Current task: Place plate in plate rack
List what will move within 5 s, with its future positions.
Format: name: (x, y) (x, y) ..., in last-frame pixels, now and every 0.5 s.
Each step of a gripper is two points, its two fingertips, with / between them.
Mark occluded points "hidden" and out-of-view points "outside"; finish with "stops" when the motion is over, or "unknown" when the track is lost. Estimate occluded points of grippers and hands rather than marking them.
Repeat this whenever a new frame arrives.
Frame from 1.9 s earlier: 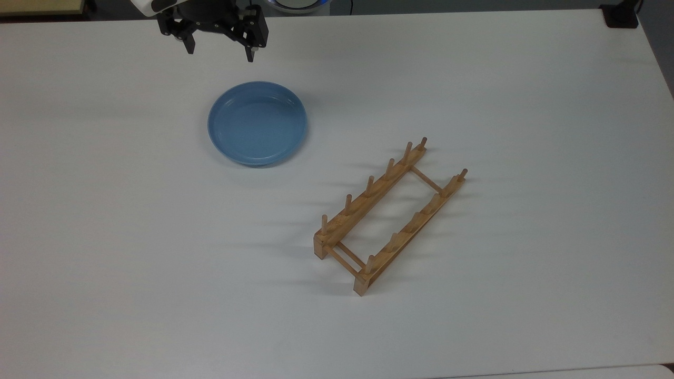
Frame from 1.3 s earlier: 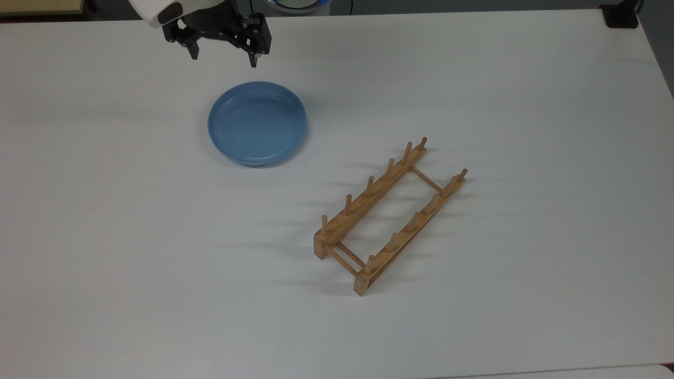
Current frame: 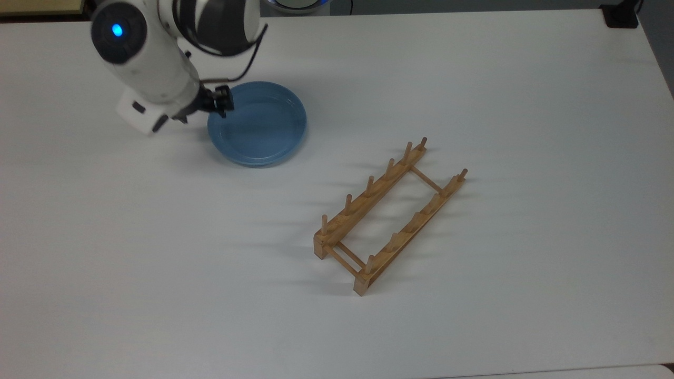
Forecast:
blue plate: (257, 123) (257, 123) (263, 127) (266, 135) (265, 138) (265, 138) (265, 138) (269, 141) (273, 144) (274, 143) (269, 129)
gripper: (187, 119)/(223, 114) (203, 140)/(228, 136) (220, 144)/(230, 142) (216, 141)/(221, 140) (203, 110)/(203, 110) (199, 118)/(215, 114) (192, 145)/(220, 138) (211, 160)/(231, 155) (229, 159)/(234, 158) (223, 152)/(226, 151) (221, 135)/(223, 134)

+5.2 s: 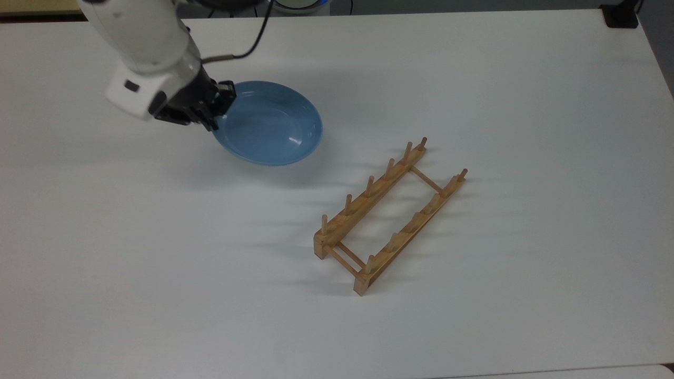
blue plate: (266, 123) (278, 92) (370, 88) (436, 85) (459, 108) (454, 134) (449, 142) (449, 144) (452, 145) (449, 149) (447, 150)
gripper: (211, 127)/(214, 126) (203, 84)/(207, 83) (304, 62)/(308, 63) (389, 54)/(392, 55) (421, 80)/(424, 81) (428, 115)/(430, 116) (426, 120)/(428, 121) (430, 121)/(431, 121) (436, 120)/(437, 121) (433, 124)/(434, 125) (415, 132)/(429, 138)

